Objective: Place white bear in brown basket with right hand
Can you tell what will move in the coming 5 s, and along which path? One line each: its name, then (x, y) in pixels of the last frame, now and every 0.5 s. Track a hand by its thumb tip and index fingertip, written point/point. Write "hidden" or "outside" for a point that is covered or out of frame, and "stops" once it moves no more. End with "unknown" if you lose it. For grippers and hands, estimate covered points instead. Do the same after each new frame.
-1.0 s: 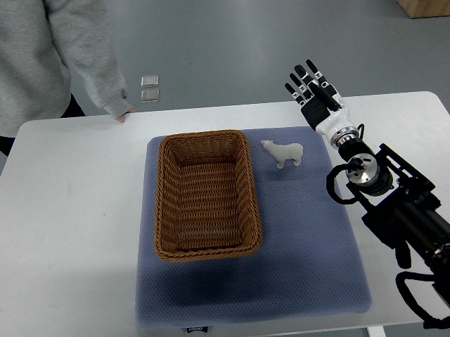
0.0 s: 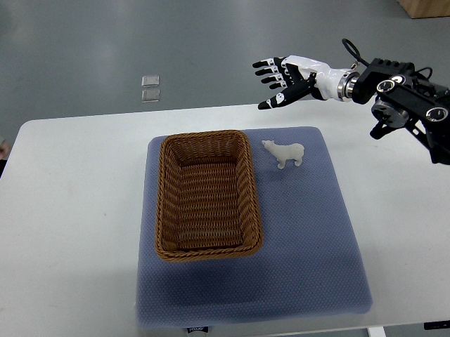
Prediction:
white toy bear: (283, 153) (283, 153) (283, 153) (283, 137) (283, 120) (283, 104) (246, 123) (209, 143) (193, 158) (210, 167) (209, 169)
right robot hand: (259, 107)/(254, 65) (274, 134)/(250, 99) (278, 162)/(256, 128) (279, 147)/(261, 120) (279, 132)/(267, 113) (280, 117)/(272, 105) (244, 137)/(235, 119) (208, 157)/(198, 132) (193, 173)/(183, 144) (210, 181)/(201, 154) (211, 181)/(198, 154)

